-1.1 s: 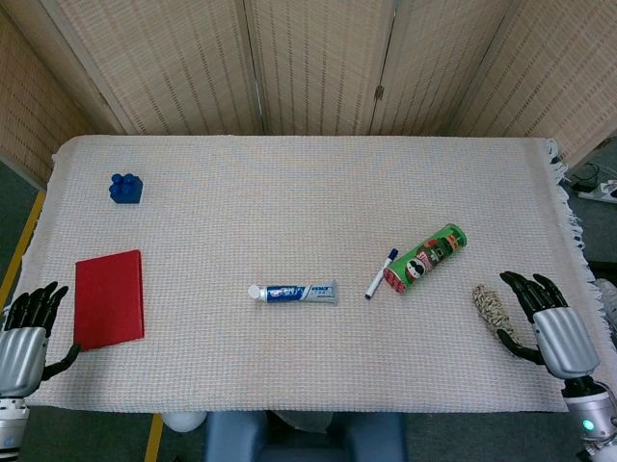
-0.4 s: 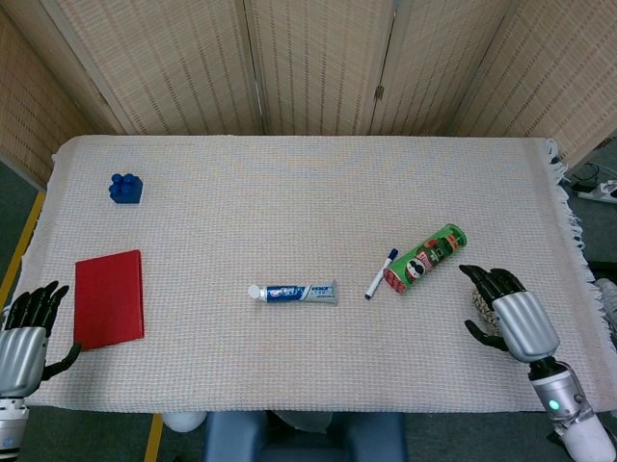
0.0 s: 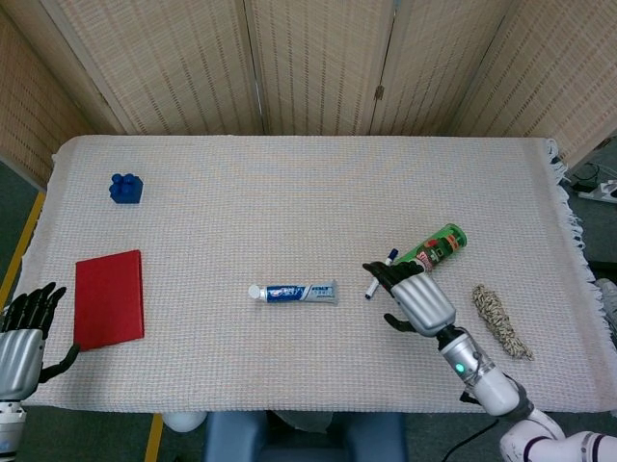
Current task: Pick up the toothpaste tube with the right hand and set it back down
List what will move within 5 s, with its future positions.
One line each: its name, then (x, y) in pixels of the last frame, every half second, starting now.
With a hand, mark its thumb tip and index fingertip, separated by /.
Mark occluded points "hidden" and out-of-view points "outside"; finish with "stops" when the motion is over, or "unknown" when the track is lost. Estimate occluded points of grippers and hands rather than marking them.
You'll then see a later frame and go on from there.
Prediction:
blue and white toothpaste tube: (294, 293) (294, 293) (294, 293) (293, 296) (291, 297) (291, 298) (292, 302) (290, 306) (289, 308) (289, 310) (284, 320)
left robot hand: (77, 346)/(65, 288) (73, 348)/(59, 291) (70, 349)/(56, 293) (67, 350)/(52, 293) (107, 338)/(108, 289) (172, 332)/(194, 304) (207, 339)/(238, 317) (219, 339)/(250, 317) (214, 340)/(245, 316) (206, 342)/(231, 307) (194, 339)/(208, 280)
right robot hand: (386, 315)/(363, 266) (322, 312)/(299, 275) (301, 307)/(284, 275) (295, 307)/(281, 280) (293, 307)/(276, 281) (294, 308)/(274, 282) (294, 312)/(273, 287) (293, 317)/(271, 291) (291, 317)/(273, 293) (289, 319)/(276, 296) (284, 328)/(276, 308)

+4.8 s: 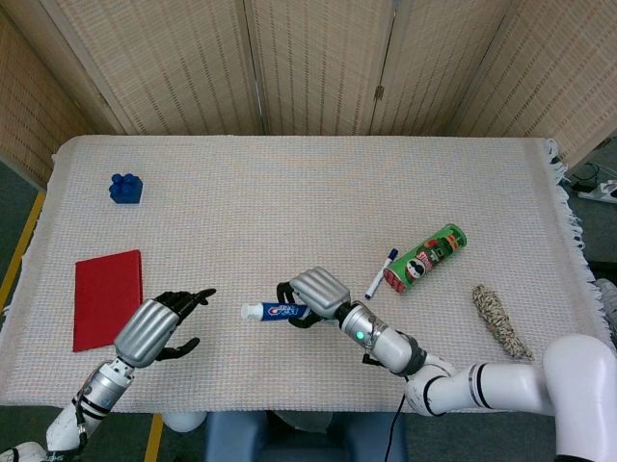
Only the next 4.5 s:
blue and white toothpaste tube: (290, 313) (271, 335) (245, 346) (236, 346) (233, 345) (241, 340) (261, 332) (267, 328) stops
left robot hand: (199, 340)/(215, 291) (184, 338)/(193, 258) (213, 343)/(225, 267) (233, 355)/(249, 275) (242, 355)/(254, 274) (235, 347)/(242, 269) (207, 332)/(206, 260) (172, 319)/(159, 252) (115, 318)/(97, 259) (74, 330)/(64, 278)
right robot hand: (290, 320)/(281, 300) (271, 344)/(266, 322) (245, 355)/(241, 333) (235, 357)/(231, 333) (236, 359)/(229, 332) (245, 353)/(238, 328) (265, 340)/(254, 313) (298, 316)/(275, 285) (377, 295)/(357, 269) (453, 304)/(437, 278)

